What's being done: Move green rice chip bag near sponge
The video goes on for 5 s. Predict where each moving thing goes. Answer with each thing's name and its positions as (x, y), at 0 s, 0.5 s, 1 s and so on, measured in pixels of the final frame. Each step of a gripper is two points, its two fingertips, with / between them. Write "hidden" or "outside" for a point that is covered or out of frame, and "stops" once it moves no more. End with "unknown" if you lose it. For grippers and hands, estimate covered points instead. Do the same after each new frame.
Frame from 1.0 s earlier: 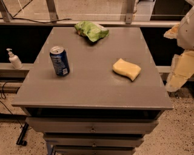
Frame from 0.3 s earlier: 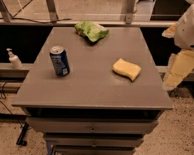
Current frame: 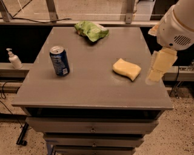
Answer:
robot gripper: (150, 82)/(149, 33) (125, 67)/(129, 25) (115, 56)/(121, 18) (110, 49)/(118, 16) (105, 48)/(119, 20) (96, 43)/(111, 22) (86, 40)/(102, 22) (83, 38)/(97, 23) (90, 37)/(99, 27) (94, 37)/(99, 31) (98, 33)/(101, 30)

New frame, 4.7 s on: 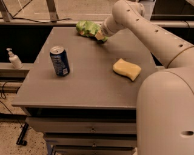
green rice chip bag: (92, 31) (92, 31) (94, 29) (107, 30) (117, 35) (125, 43) (134, 48) (139, 51) (131, 50) (124, 51) (124, 54)
robot gripper: (96, 37)/(99, 33) (99, 31)/(102, 28) (103, 21)/(105, 19) (117, 20)/(119, 17) (128, 27)/(130, 25) (138, 40)/(140, 37) (148, 48)/(150, 46) (153, 54)/(156, 50) (144, 53)/(147, 49) (134, 55)/(140, 46) (129, 61)/(143, 42)

